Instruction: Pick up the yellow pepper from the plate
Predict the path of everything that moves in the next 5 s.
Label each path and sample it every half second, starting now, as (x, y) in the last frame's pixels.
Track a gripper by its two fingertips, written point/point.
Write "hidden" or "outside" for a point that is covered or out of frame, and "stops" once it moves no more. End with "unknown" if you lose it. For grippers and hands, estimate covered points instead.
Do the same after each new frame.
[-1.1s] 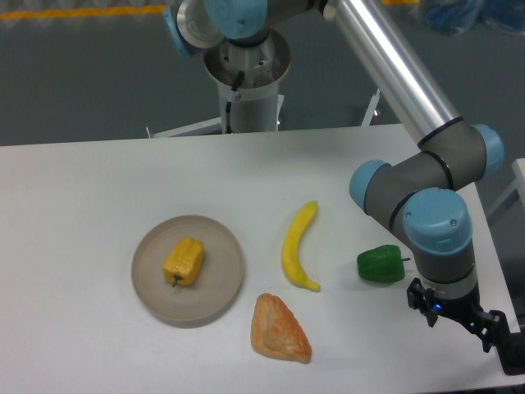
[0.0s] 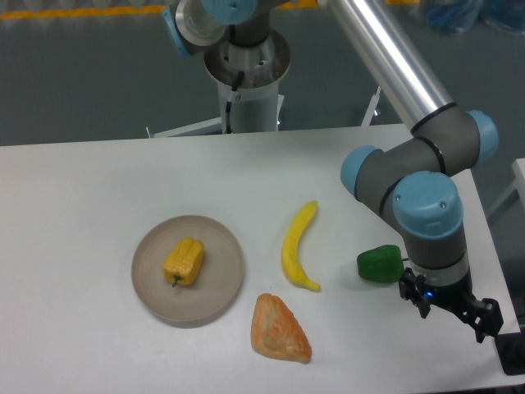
gripper: (483, 338)/(429, 314) (467, 324)/(413, 302) (427, 306)/(372, 292) (391, 291)/(336, 285) (329, 285)/(276, 282) (264, 260)/(215, 255) (229, 258)/(186, 247) (208, 258)/(169, 243) (203, 260)/(165, 244) (204, 262)/(166, 246) (193, 261)/(176, 253)

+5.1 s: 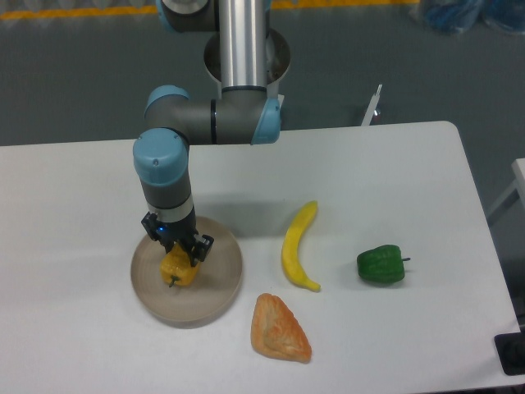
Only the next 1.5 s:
yellow bell pepper: (180, 263) (204, 263) (295, 249) (358, 233)
gripper: (192, 261)/(176, 254) (206, 262)/(191, 254) (324, 241)/(308, 234) (386, 228)/(368, 222)

